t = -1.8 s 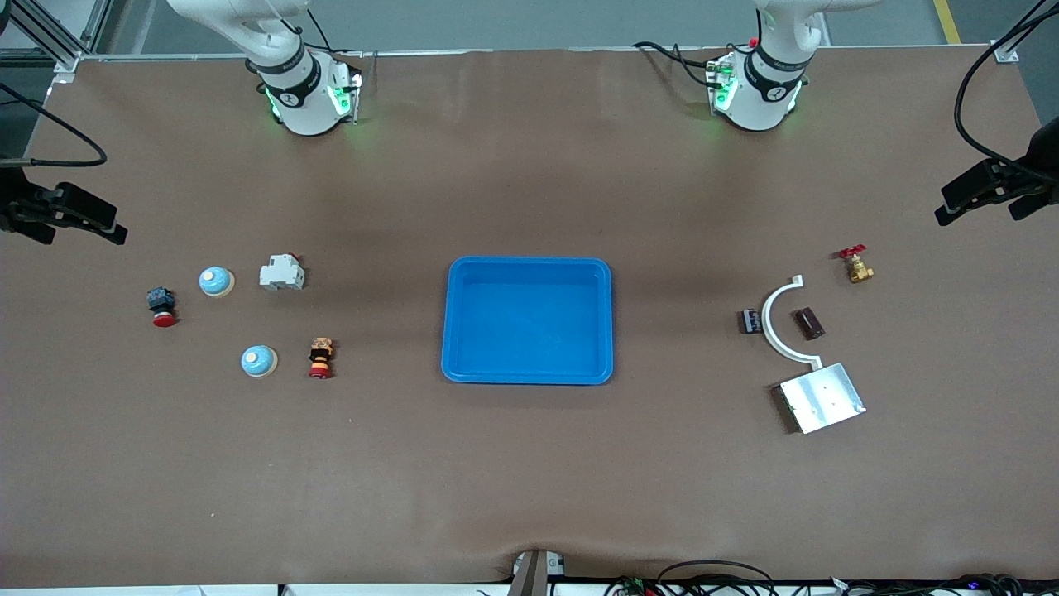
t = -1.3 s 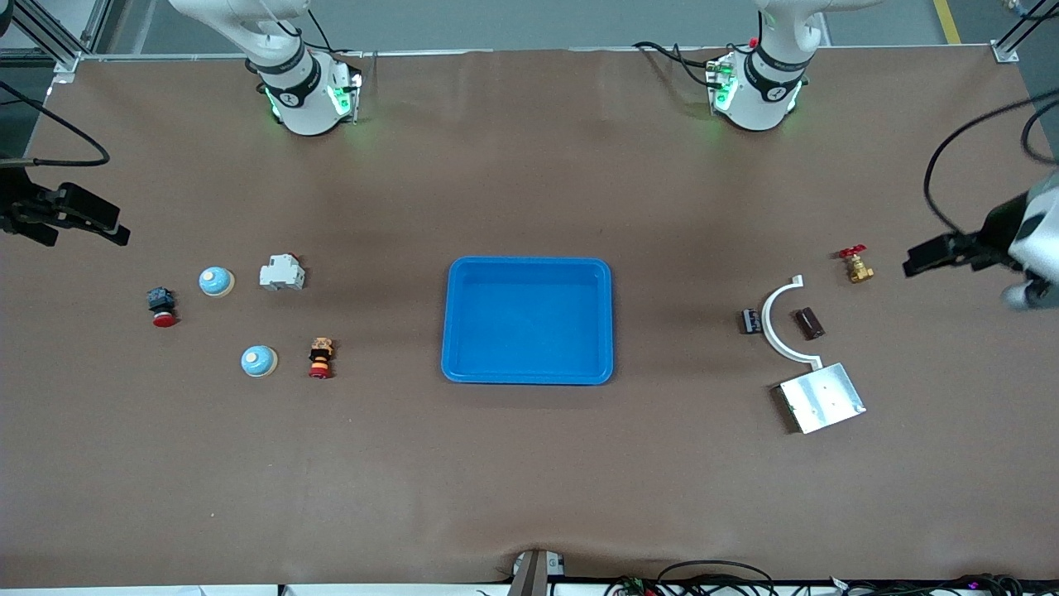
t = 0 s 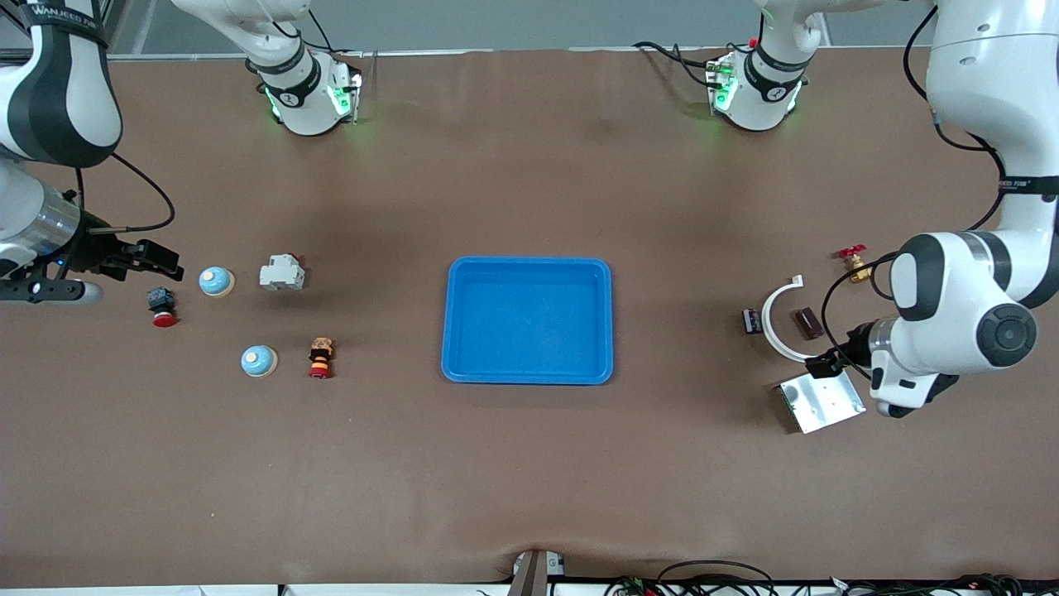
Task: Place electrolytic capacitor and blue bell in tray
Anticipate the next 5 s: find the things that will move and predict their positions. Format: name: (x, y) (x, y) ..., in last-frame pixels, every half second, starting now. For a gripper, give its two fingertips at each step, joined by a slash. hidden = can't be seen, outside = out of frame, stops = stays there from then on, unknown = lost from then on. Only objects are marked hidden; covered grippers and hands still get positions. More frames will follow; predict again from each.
robot's left gripper: (811, 364)/(849, 339) (795, 353)/(831, 328) (798, 340)/(835, 316) (811, 333)/(848, 308) (802, 325)/(838, 301) (801, 325)/(837, 301) (798, 326)/(833, 303) (792, 338)/(827, 315) (797, 340)/(816, 327) (800, 338)/(812, 330) (814, 342)/(827, 333)
robot's right gripper: (127, 275)/(179, 275) (135, 260)/(184, 260) (162, 257)/(207, 258) (176, 258)/(219, 256) (172, 267)/(215, 264) (181, 270)/(222, 267) (187, 273)/(228, 270) (192, 276)/(232, 273) (196, 280)/(234, 277) (202, 282)/(230, 279) (205, 279)/(232, 276)

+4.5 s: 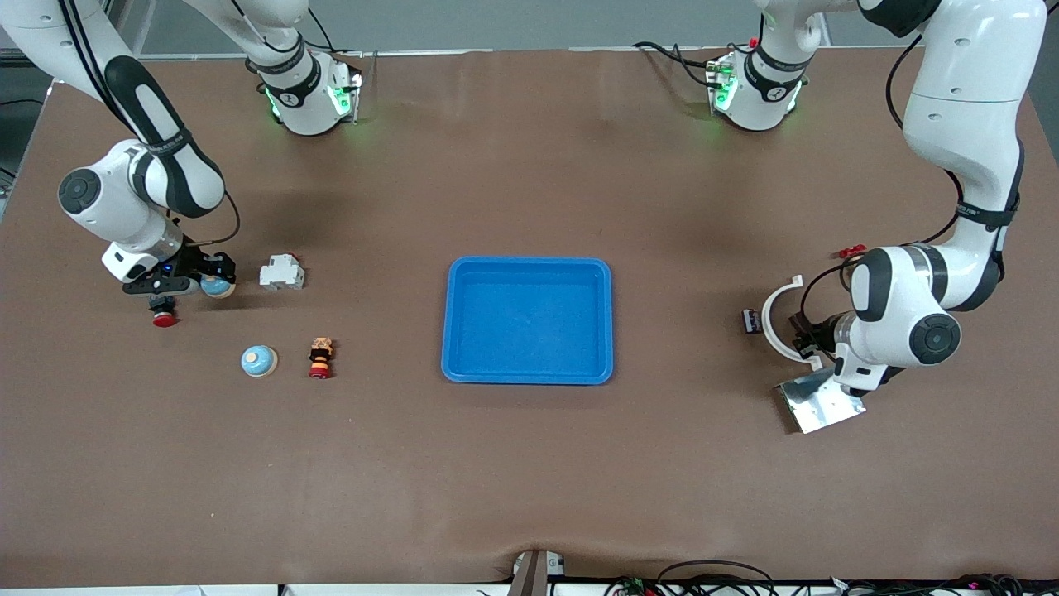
light blue bell: (217, 283) (218, 280) (199, 276) (242, 275) (296, 268) (351, 260) (392, 267) (430, 286) (461, 289) (480, 292) (490, 294)
dark brown electrolytic capacitor: (804, 326) (816, 328) (791, 333) (739, 324) (681, 311) (622, 296) (592, 290) hidden hidden hidden hidden
robot's left gripper: (800, 338)/(812, 330) (814, 342)/(827, 333) (789, 348)/(802, 338) (746, 341)/(758, 330) (681, 324)/(692, 312) (623, 306)/(634, 294) (580, 301)/(591, 289) (568, 295)/(578, 284) (570, 296)/(581, 285) (576, 299)/(586, 288) (571, 304)/(590, 284)
robot's right gripper: (202, 282)/(230, 279) (205, 279)/(232, 277) (185, 275)/(213, 272) (220, 273)/(250, 275) (281, 261)/(311, 269) (343, 248)/(370, 261) (385, 254)/(411, 269) (423, 274)/(447, 291) (452, 278)/(475, 296) (473, 278)/(495, 296) (485, 283)/(506, 301)

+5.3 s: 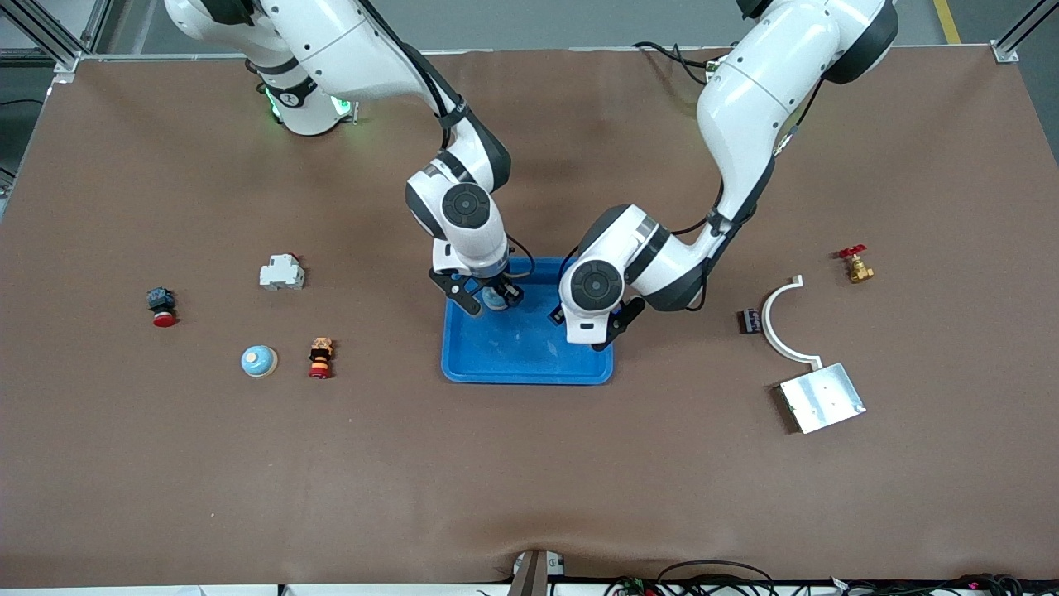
robot's left gripper: (562, 309)/(591, 279) (588, 301)/(626, 272) (702, 288)/(754, 267) (804, 283)/(859, 275) (772, 299)/(821, 293) (752, 312)/(795, 301) (723, 324)/(762, 308) (727, 322)/(767, 309) (719, 325)/(759, 311) stops
robot's right gripper: (488, 283)/(509, 300) (490, 282)/(511, 300) (488, 281)/(517, 307) (469, 282)/(502, 309) (395, 297)/(437, 320) (308, 317)/(355, 331) (256, 322)/(308, 329) (222, 330)/(274, 334) (188, 351)/(238, 357) (210, 349)/(255, 355) (227, 341)/(271, 347)

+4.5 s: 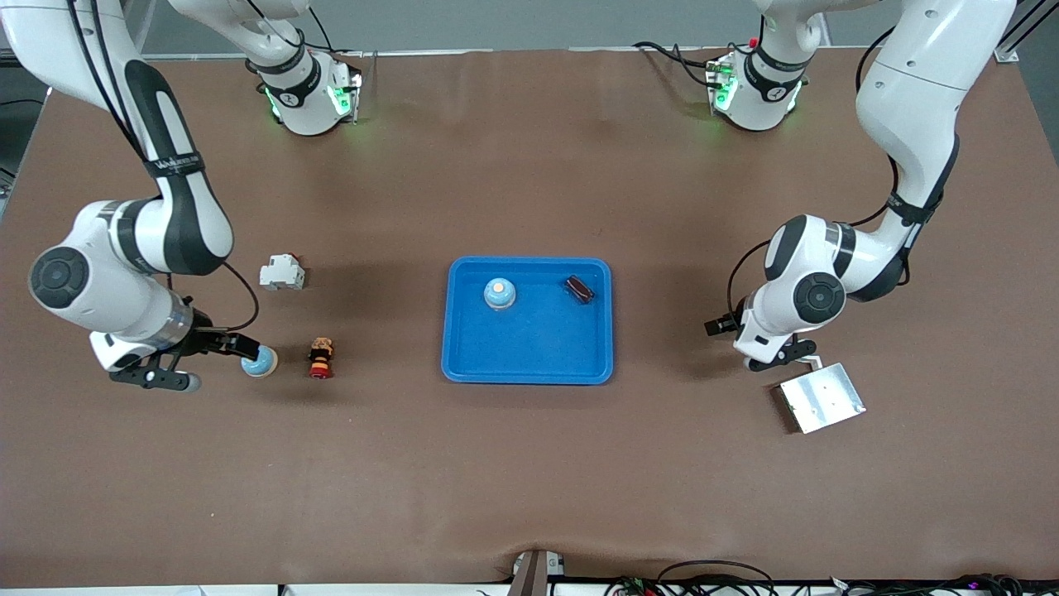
light blue bell: (258, 361) (258, 361) (258, 361) (258, 361) (258, 361) (259, 362) (278, 359) (313, 351) (351, 344) (389, 336) (421, 325)
robot's left gripper: (715, 327)/(754, 314) (717, 330)/(757, 316) (719, 329)/(757, 316) (728, 329)/(742, 322) (728, 337)/(741, 329) (704, 353)/(717, 343) (650, 349)/(663, 338) (593, 342)/(605, 332) (567, 343)/(580, 334) stops
robot's right gripper: (209, 349)/(254, 355) (227, 341)/(270, 347) (232, 348)/(274, 354) (228, 353)/(269, 359) (236, 357)/(276, 363) (245, 360)/(274, 364) (267, 355)/(294, 362) (299, 345)/(326, 356) (335, 340)/(360, 355) (377, 331)/(401, 348) (417, 305)/(442, 323)

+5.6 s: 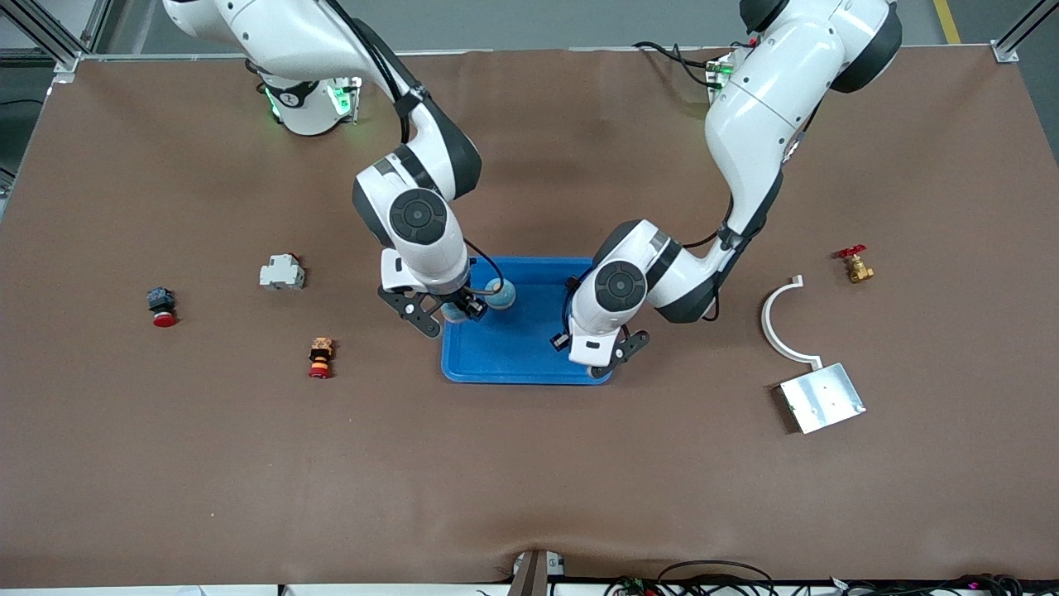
light blue bell: (460, 308) (478, 315) (485, 323) (485, 330) (487, 337) stops
robot's left gripper: (567, 339)/(579, 330) (551, 344)/(584, 322) (568, 336)/(605, 309) (671, 316)/(714, 284) (849, 248)/(903, 226) (962, 227)/(1027, 222) (960, 230)/(1028, 224) (952, 229)/(1023, 225) (939, 217)/(1009, 216) (917, 213)/(983, 212) (934, 212)/(1004, 211)
robot's right gripper: (446, 294)/(471, 313) (468, 303)/(492, 321) (475, 312)/(498, 330) (474, 318)/(496, 336) (478, 326)/(500, 344) (484, 327)/(506, 345) (481, 326)/(507, 348) (474, 327)/(507, 353) (446, 327)/(484, 353) (359, 325)/(408, 346) (259, 315)/(317, 328)

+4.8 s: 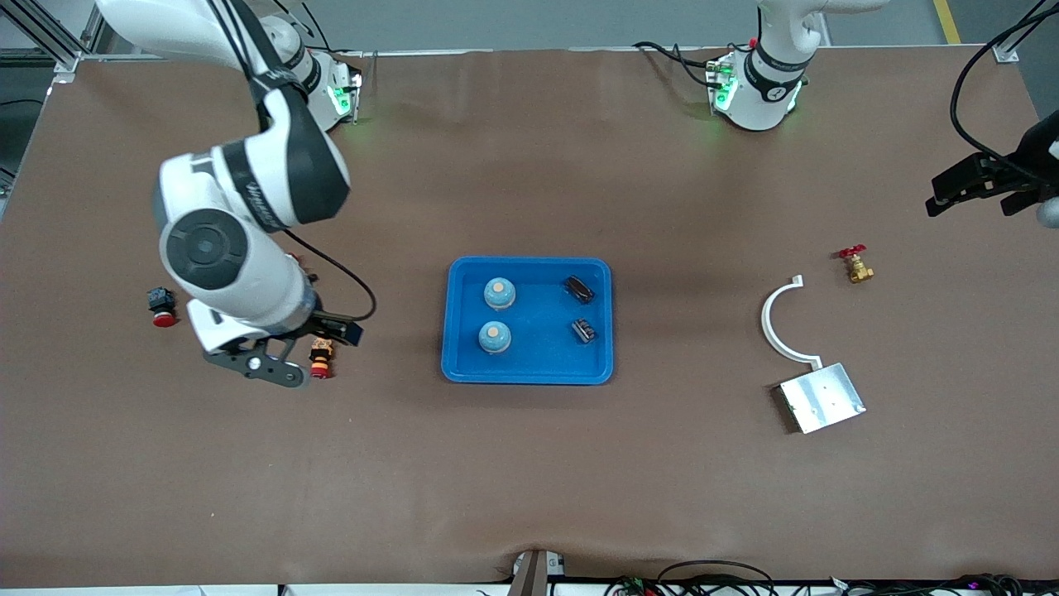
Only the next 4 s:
robot's left gripper: (929, 212)/(998, 211) (923, 215)/(993, 214) (917, 216)/(986, 216) (908, 205)/(977, 205) stops
robot's right gripper: (291, 321)/(345, 338) (186, 304)/(247, 316) (83, 290)/(151, 294) (59, 255)/(130, 260) (41, 233)/(108, 239) (51, 223)/(116, 228) stops

